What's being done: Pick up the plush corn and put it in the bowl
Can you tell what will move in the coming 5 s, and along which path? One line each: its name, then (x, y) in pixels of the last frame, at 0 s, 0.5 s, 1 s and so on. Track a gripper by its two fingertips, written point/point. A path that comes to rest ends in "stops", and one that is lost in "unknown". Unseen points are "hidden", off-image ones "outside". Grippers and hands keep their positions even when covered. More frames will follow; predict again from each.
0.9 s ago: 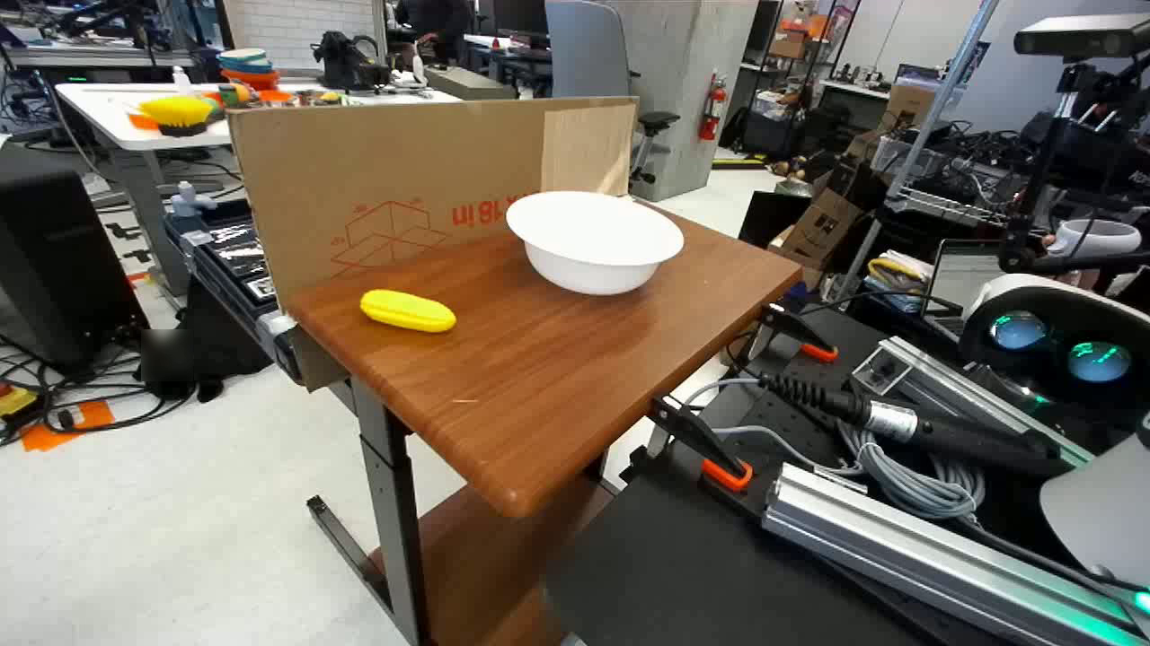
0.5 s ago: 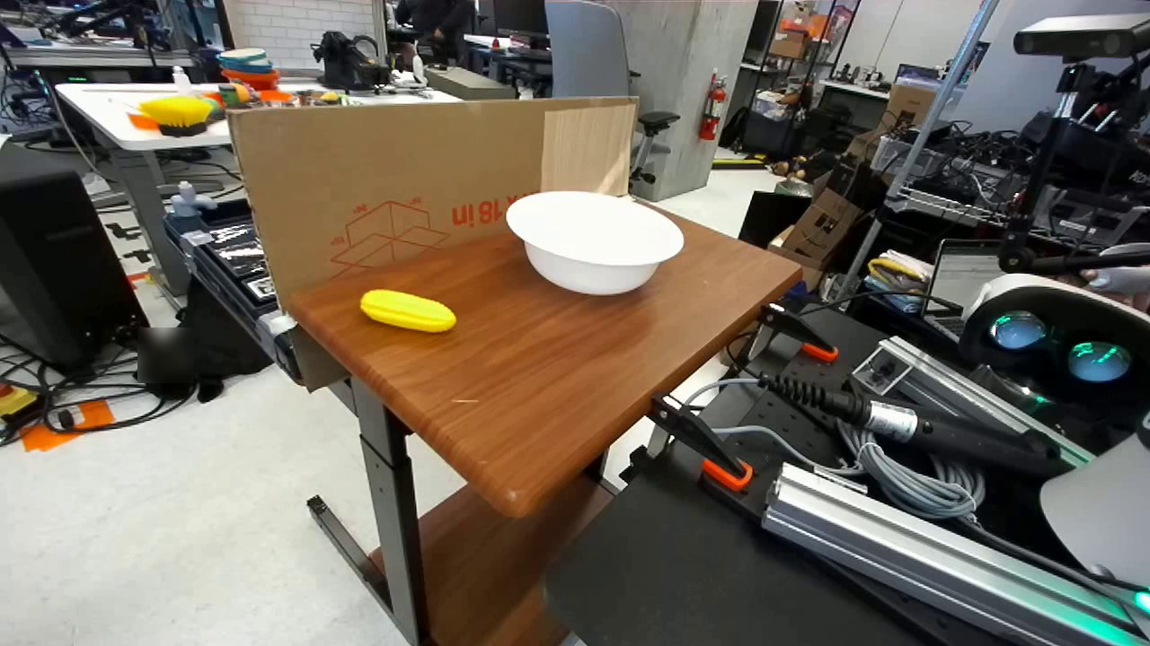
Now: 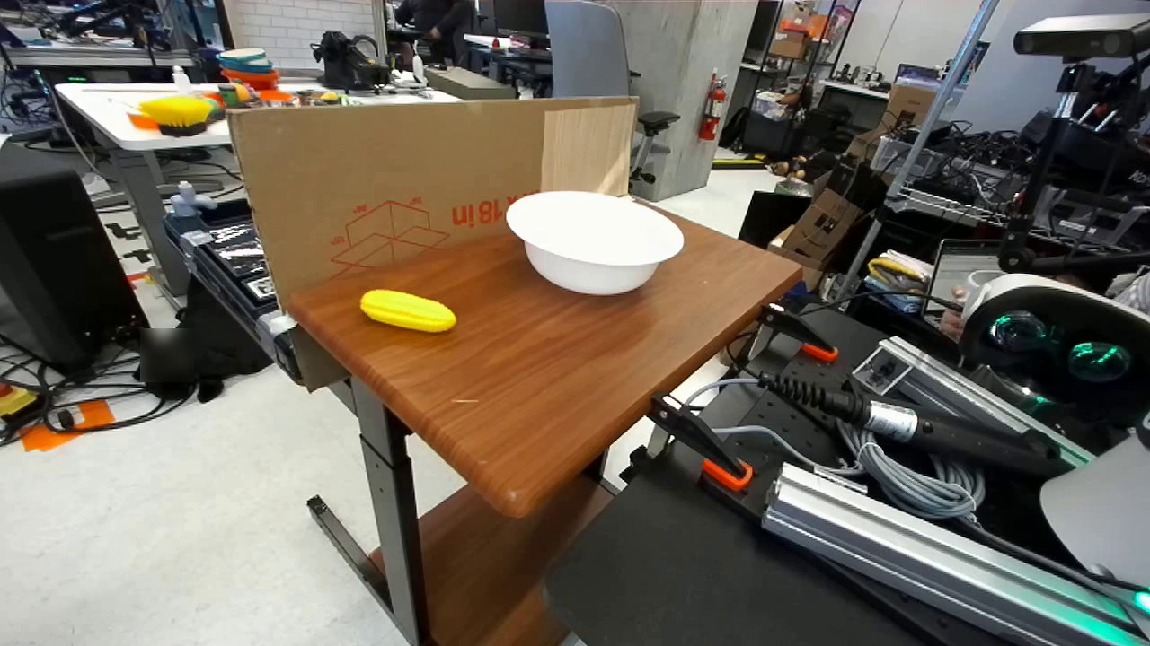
gripper: outside (738, 57)/(709, 35) (602, 104)/(553, 101) (534, 136)/(480, 149) (481, 189)/(420, 216) (469, 209)/(404, 237) (471, 209)/(401, 237) (483, 203)/(415, 234) (483, 205)/(415, 237) (469, 245)/(403, 283) (464, 279)/(401, 320)

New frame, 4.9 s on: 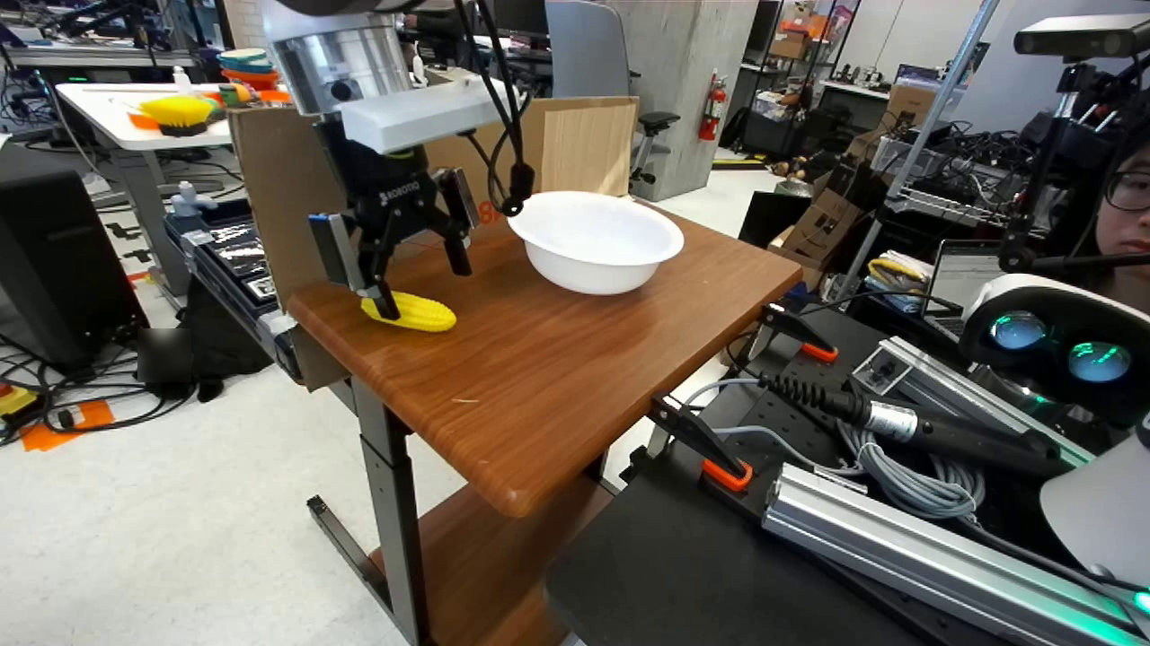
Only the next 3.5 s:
yellow plush corn: (408, 310) (414, 306) (428, 300) (396, 219) (415, 150) (552, 128) (578, 169) (604, 209)
gripper: (463, 272)/(399, 313) (454, 290)/(401, 325) (424, 288)/(402, 301) (397, 248)/(372, 259) (400, 118)/(370, 121) (575, 141)/(552, 144) (618, 228)/(597, 233) (613, 241)/(591, 246)

